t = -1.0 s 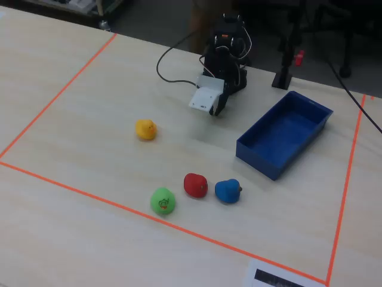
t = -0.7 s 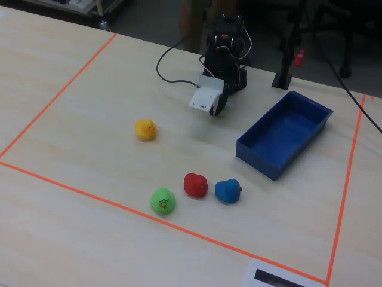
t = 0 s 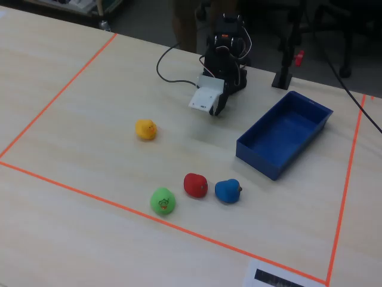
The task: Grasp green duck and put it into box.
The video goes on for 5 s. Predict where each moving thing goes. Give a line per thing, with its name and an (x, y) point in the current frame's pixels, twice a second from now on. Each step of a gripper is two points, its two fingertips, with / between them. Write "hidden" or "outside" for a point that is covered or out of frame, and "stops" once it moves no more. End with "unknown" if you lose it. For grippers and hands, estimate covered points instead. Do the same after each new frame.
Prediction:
gripper: (213, 117)/(213, 117) (213, 117)/(213, 117) (214, 117)/(214, 117) (191, 108)/(195, 110) (146, 68)/(159, 74) (115, 75)/(129, 83) (135, 113)/(152, 120) (135, 133)/(154, 140) (133, 152)/(153, 160) (147, 178)/(168, 185) (144, 189)/(164, 196)

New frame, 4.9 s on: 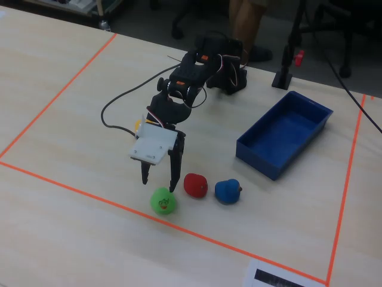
green rubber duck: (163, 201) (163, 201) (162, 200) (167, 188) (183, 161) (215, 143) (252, 126) (276, 120) (278, 129) stops
gripper: (145, 187)/(165, 194) (142, 196)/(161, 203) (145, 200)/(161, 206) (152, 204)/(158, 206) (163, 182)/(168, 184) (269, 103)/(274, 103) (265, 122)/(270, 123) (274, 121)/(292, 123) (229, 96)/(229, 96) (211, 110)/(211, 110) (212, 119)/(212, 119)

